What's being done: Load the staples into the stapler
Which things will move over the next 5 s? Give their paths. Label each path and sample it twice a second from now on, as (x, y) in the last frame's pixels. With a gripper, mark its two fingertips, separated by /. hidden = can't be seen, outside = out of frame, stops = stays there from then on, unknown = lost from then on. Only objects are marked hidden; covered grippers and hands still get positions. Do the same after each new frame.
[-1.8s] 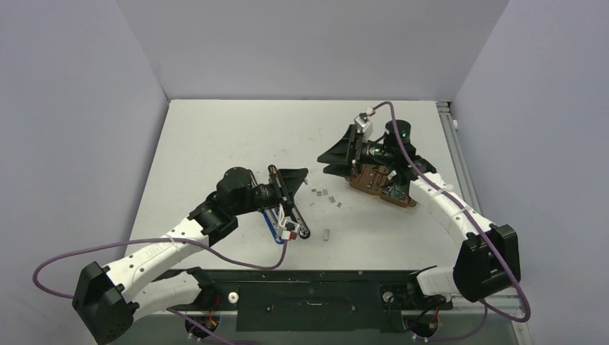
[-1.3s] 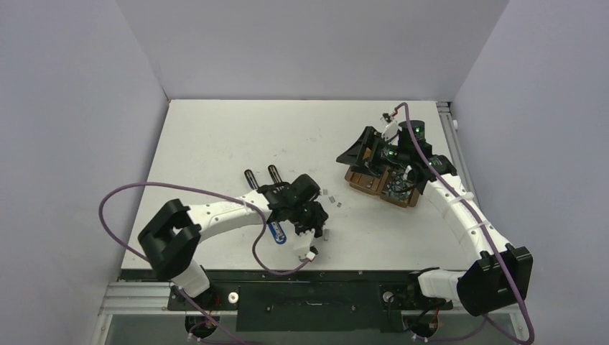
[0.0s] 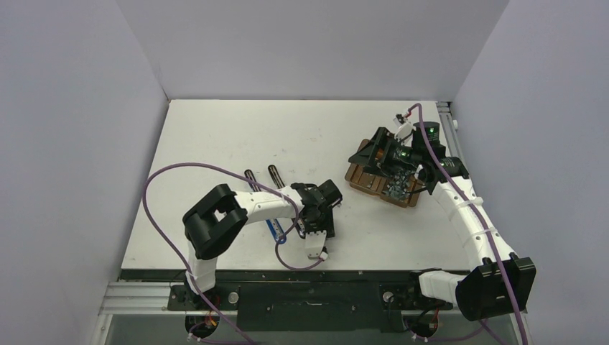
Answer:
robot's left gripper: (329, 218)/(320, 219) (321, 156)/(304, 172) (236, 110)/(255, 138) (241, 136)/(260, 161) (243, 136)/(262, 161) (243, 134)/(262, 160) (247, 134)/(266, 160) (249, 135)/(268, 162) (252, 134)/(270, 162) (272, 136)/(280, 168) (284, 136)/(289, 160)
robot's right gripper: (351, 160)/(363, 168) (334, 168)/(352, 173) (313, 199)/(333, 196) (322, 202)/(338, 199) (324, 200)/(338, 197) (328, 199)/(335, 198) (327, 200)/(335, 198) (327, 201)/(333, 200) (331, 202)/(334, 202) (319, 159)/(321, 159) (306, 158)/(306, 159)

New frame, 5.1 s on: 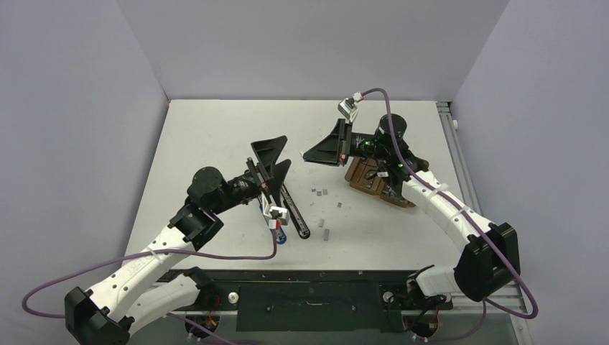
grey staple strip: (302, 154) (297, 159) (296, 162) (297, 164) (299, 166) (304, 181) hidden hidden hidden hidden (334, 233)
robot's left gripper: (287, 138)/(291, 160) (295, 147)/(296, 160) (299, 153)/(299, 160) (299, 155)/(299, 161) (299, 158)/(299, 160) (304, 170)/(303, 172) (327, 215)/(325, 216) (343, 229)/(340, 229) (338, 231)/(334, 231) (346, 229)/(335, 229) (312, 159)/(300, 170)
robot's right gripper: (304, 157)/(304, 158) (298, 163)/(298, 164) (298, 165)/(297, 167) (297, 166)/(297, 167) (297, 166)/(296, 167) (309, 149)/(311, 158) (329, 145)/(344, 153) (340, 148)/(358, 156) (342, 150)/(360, 158) (343, 152)/(361, 160) (335, 160)/(355, 165)

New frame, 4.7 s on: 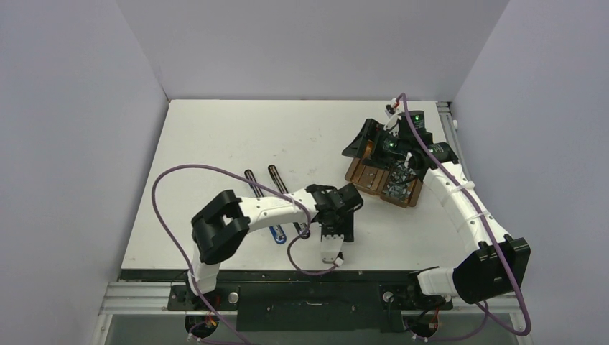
grey staple strip: hidden (325, 192) (325, 192) hidden hidden hidden hidden hidden (312, 155) (304, 153) (301, 152)
robot's left gripper: (350, 219)/(338, 220) (282, 141)/(274, 165) (261, 152)/(267, 183) (262, 152)/(269, 183) (262, 152)/(269, 183) (262, 151)/(269, 183) (265, 152)/(271, 184) (268, 152)/(273, 184) (283, 143)/(285, 169) (295, 140)/(296, 156) (298, 143)/(298, 151)
robot's right gripper: (344, 153)/(362, 161) (325, 173)/(346, 175) (319, 191)/(336, 189) (325, 198)/(336, 196) (322, 196)/(333, 194) (325, 193)/(330, 192) (326, 193)/(330, 192) (329, 190)/(333, 190) (316, 159)/(319, 160) (305, 153)/(307, 154) (303, 154)/(303, 156)

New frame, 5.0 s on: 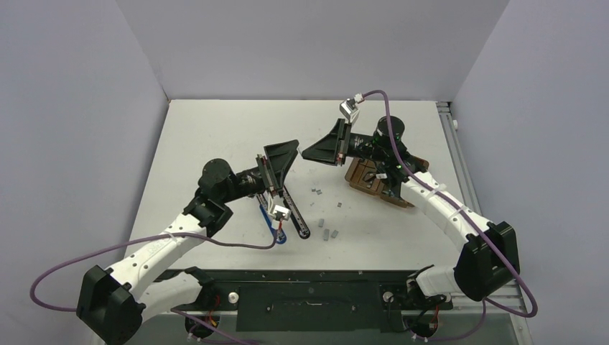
grey staple strip: (301, 152) (297, 156) (297, 157) (301, 159) (316, 187) hidden hidden hidden hidden hidden (332, 218)
robot's left gripper: (299, 143)/(298, 151) (301, 144)/(300, 150) (301, 146)/(301, 149) (302, 152)/(302, 154) (321, 191)/(319, 192) (335, 208)/(331, 209) (334, 215)/(330, 215) (333, 215)/(329, 216) (336, 214)/(330, 215) (301, 151)/(293, 158) (232, 118)/(245, 147)
robot's right gripper: (303, 154)/(303, 155) (298, 157)/(298, 158) (297, 157)/(297, 158) (301, 155)/(302, 162) (330, 135)/(338, 144) (338, 138)/(349, 146) (346, 139)/(355, 149) (347, 140)/(356, 150) (349, 140)/(358, 150) (333, 153)/(349, 160) (309, 191)/(328, 190)

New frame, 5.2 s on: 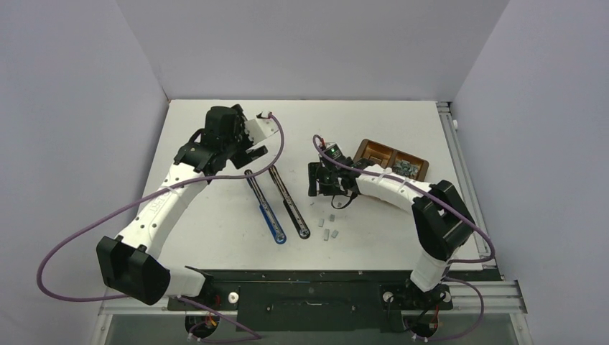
short grey staple strip: hidden hidden (314, 190) (314, 190) hidden hidden hidden hidden (359, 231) (356, 234) (352, 239)
robot's left gripper: (229, 123)/(246, 150) (228, 129)/(247, 155) (229, 130)/(248, 155) (229, 131)/(248, 156) (229, 131)/(248, 156) (229, 131)/(248, 156) (229, 130)/(248, 156) (230, 131)/(249, 156) (233, 132)/(252, 157) stops
robot's right gripper: (310, 194)/(328, 193) (309, 200)/(322, 200) (309, 185)/(323, 183) (308, 189)/(318, 187) (309, 190)/(317, 188) (310, 190)/(316, 189) (309, 187)/(313, 186) (323, 197)/(327, 196) (349, 214)/(354, 213) (353, 234)/(358, 233) (351, 240)/(355, 239)

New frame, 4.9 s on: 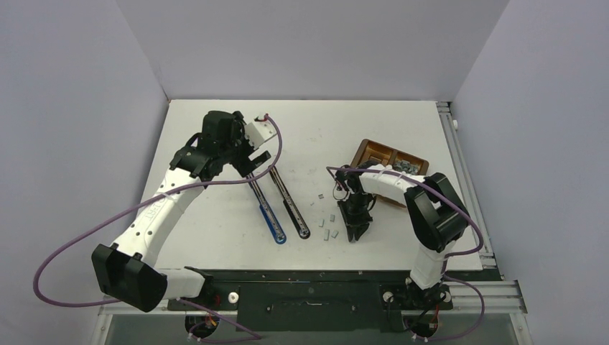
robot's right gripper: (351, 240)/(355, 239) (348, 238)/(356, 237) (337, 217)/(351, 214) (324, 198)/(342, 196) (314, 200)/(327, 199) (311, 202)/(322, 203) (312, 197)/(323, 199) (312, 188)/(322, 189) (311, 193)/(323, 193) (315, 194)/(322, 193) (318, 194)/(322, 193)

